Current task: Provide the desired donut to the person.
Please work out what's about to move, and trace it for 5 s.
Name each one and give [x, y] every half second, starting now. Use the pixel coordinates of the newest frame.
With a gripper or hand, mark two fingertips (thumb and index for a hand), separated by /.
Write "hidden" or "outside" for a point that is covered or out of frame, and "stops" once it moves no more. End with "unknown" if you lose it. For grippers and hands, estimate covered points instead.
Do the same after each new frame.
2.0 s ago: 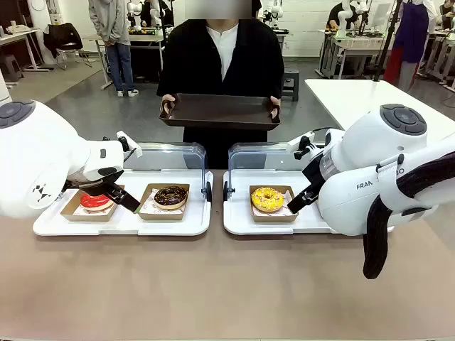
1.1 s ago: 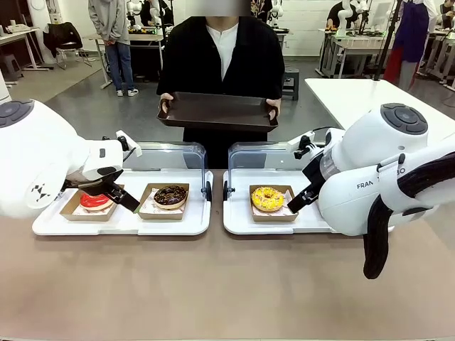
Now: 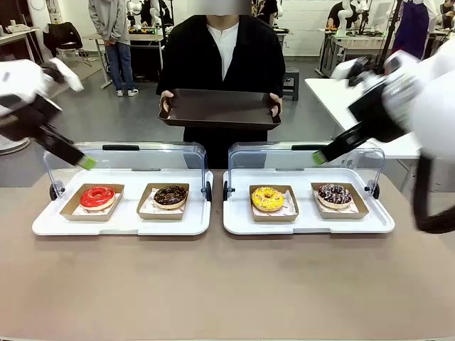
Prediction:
dark serving tray with handles: [220, 109] [217, 108] [215, 109] [216, 109] [217, 109] [217, 108] [218, 107] [221, 107] [225, 107] [225, 103] [222, 100]
hand on the left: [173, 95]/[167, 111] [171, 93]/[164, 108] [170, 93]/[164, 109] [171, 93]/[164, 108] [171, 94]/[165, 108] [171, 93]/[165, 107] [171, 92]/[165, 106] [148, 85]/[142, 96] [109, 87]/[101, 97] [98, 109]/[90, 130] [94, 111]/[87, 132]
hand on the right: [270, 94]/[273, 115] [270, 94]/[272, 114] [266, 99]/[270, 116] [268, 97]/[271, 115] [269, 95]/[272, 115] [270, 95]/[272, 114] [270, 97]/[272, 114] [271, 98]/[274, 114] [273, 96]/[277, 113] [274, 91]/[278, 108] [274, 87]/[278, 104]
robot's left gripper: [97, 170]/[77, 151] [57, 142]/[35, 125] [56, 138]/[36, 123] [29, 79]/[39, 84] [2, 73]/[26, 75] outside/[8, 80] outside/[1, 81] outside/[1, 83] outside/[6, 88] stops
robot's right gripper: [337, 149]/[312, 163] [403, 121]/[377, 137] [400, 118]/[376, 131] [423, 66]/[435, 54] [435, 70]/outside [420, 88]/[434, 91] [423, 89]/[439, 92] stops

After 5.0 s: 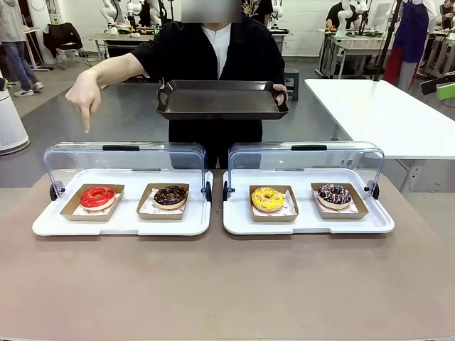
robot's left gripper: outside/[4, 88] outside/[9, 115] [33, 181]/[49, 155] [48, 204]/[64, 183] [49, 207]/[65, 185] [50, 207]/[65, 186] [55, 217]/[71, 193] [60, 225]/[75, 201] [64, 225]/[77, 201] [68, 223]/[77, 206] [72, 219]/[75, 213]

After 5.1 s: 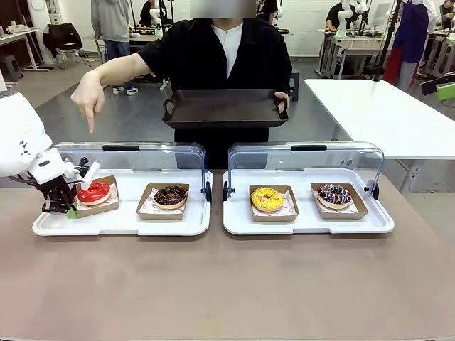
red donut in cardboard box: [95, 196] [95, 196] [79, 182] [64, 167] [69, 137] [84, 122] [92, 123] [92, 123] [93, 123] [131, 108] [173, 110]
dark serving tray with handles: [225, 109] [225, 109] [225, 109] [225, 109] [225, 111] [223, 117] [221, 126] [218, 131] [217, 131] stops
hand on the left: [97, 112]/[92, 132] [97, 112]/[92, 133] [111, 108]/[104, 121] [125, 103]/[115, 110] [159, 105]/[152, 112] [167, 105]/[162, 121] [159, 114]/[155, 131] [154, 118]/[150, 132] [153, 118]/[149, 132] [151, 117]/[147, 133] [149, 116]/[145, 133]
hand on the right: [275, 94]/[279, 112] [275, 94]/[279, 112] [275, 94]/[279, 112] [275, 95]/[279, 112] [275, 97]/[279, 114] [278, 102]/[283, 122] [282, 108]/[287, 131] [282, 113]/[287, 136] [280, 113]/[286, 136] stops
robot's left gripper: [73, 218]/[75, 214] [73, 216]/[74, 215] [58, 210]/[59, 209] [26, 192]/[26, 192] [32, 151]/[33, 150] [53, 139]/[53, 139] [57, 135]/[57, 135] [59, 136]/[59, 136] [60, 135]/[60, 135] [101, 112]/[101, 111] [152, 117]/[153, 117]

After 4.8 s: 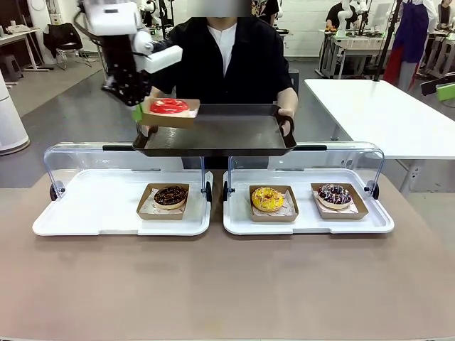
red donut in cardboard box: [168, 112] [181, 106] [184, 112] [186, 114] [185, 115] [184, 116] [182, 117] [181, 117] [182, 116] [187, 114] [193, 106]
dark serving tray with handles: [215, 130] [214, 129] [213, 127] [213, 127] [212, 127] [211, 128] [210, 128] [210, 129] [210, 127] [216, 124] [220, 115]
hand on the left: [150, 117]/[146, 133] [148, 115]/[145, 132] [147, 113]/[144, 132] [147, 113]/[144, 131] [145, 113]/[143, 131] [144, 113]/[142, 132] [143, 113]/[141, 132] [142, 113]/[140, 133] [142, 112]/[141, 131] [147, 110]/[146, 129] [158, 102]/[155, 120]
hand on the right: [279, 112]/[285, 134] [278, 111]/[284, 133] [278, 110]/[284, 132] [277, 110]/[283, 132] [276, 110]/[282, 131] [274, 110]/[281, 131] [274, 110]/[280, 132] [273, 110]/[280, 132] [272, 109]/[279, 130] [277, 106]/[284, 127] [277, 101]/[283, 119]
robot's left gripper: [138, 119]/[139, 119] [157, 109]/[157, 109] [160, 119]/[160, 119] [164, 121]/[164, 121] [162, 122]/[166, 120] [156, 121]/[170, 113] [151, 119]/[172, 107] [140, 105]/[162, 91] [78, 90]/[101, 69] [40, 95]/[63, 75] [25, 108]/[46, 93]

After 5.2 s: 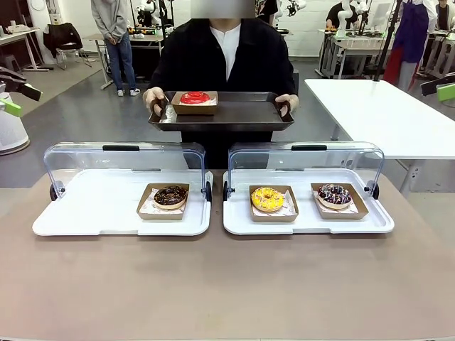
red donut in cardboard box: [195, 102] [194, 101] [193, 99] [192, 97] [191, 97] [192, 97] [190, 97] [187, 97] [183, 98] [183, 99] [189, 98]
dark serving tray with handles: [221, 111] [218, 108] [216, 106] [216, 103] [213, 104] [214, 104] [212, 104] [209, 104] [205, 104] [205, 106] [212, 106]
hand on the left: [163, 98]/[159, 115] [164, 98]/[161, 113] [165, 97]/[163, 110] [164, 94]/[161, 108] [162, 94]/[160, 107] [163, 94]/[161, 108] [161, 94]/[159, 107] [157, 95]/[155, 108] [153, 96]/[151, 109] [153, 97]/[151, 110] [159, 95]/[157, 109]
hand on the right: [276, 99]/[282, 115] [273, 94]/[280, 112] [283, 93]/[290, 111] [333, 108]/[340, 121] [337, 115]/[344, 134] [338, 117]/[346, 136] [338, 118]/[347, 137] [335, 118]/[344, 137] [332, 116]/[340, 136] stops
robot's left gripper: [21, 114]/[41, 99] [24, 125]/[43, 110] [24, 128]/[42, 112] stops
robot's right gripper: [423, 90]/[439, 94] [423, 91]/[439, 94] [423, 91]/[439, 94] [423, 91]/[439, 94] [423, 91]/[439, 94] [423, 91]/[439, 94] [423, 91]/[439, 94] [413, 107]/[431, 116] [384, 141]/[400, 158] [367, 173]/[379, 196] [368, 175]/[380, 198]

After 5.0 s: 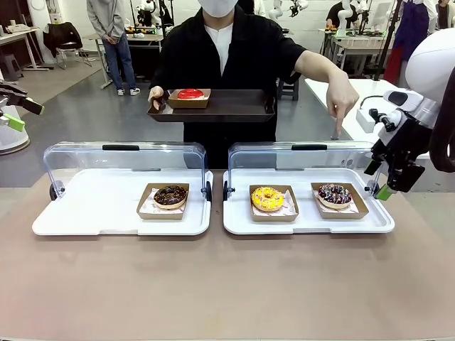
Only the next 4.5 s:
robot's right gripper: [368, 175]/[380, 198] [366, 176]/[378, 199] [356, 186]/[368, 209] [357, 199]/[369, 221] [358, 202]/[368, 225] [355, 202]/[363, 224] [353, 201]/[361, 223] [356, 203]/[365, 226] [359, 201]/[366, 222] [355, 198]/[361, 220]

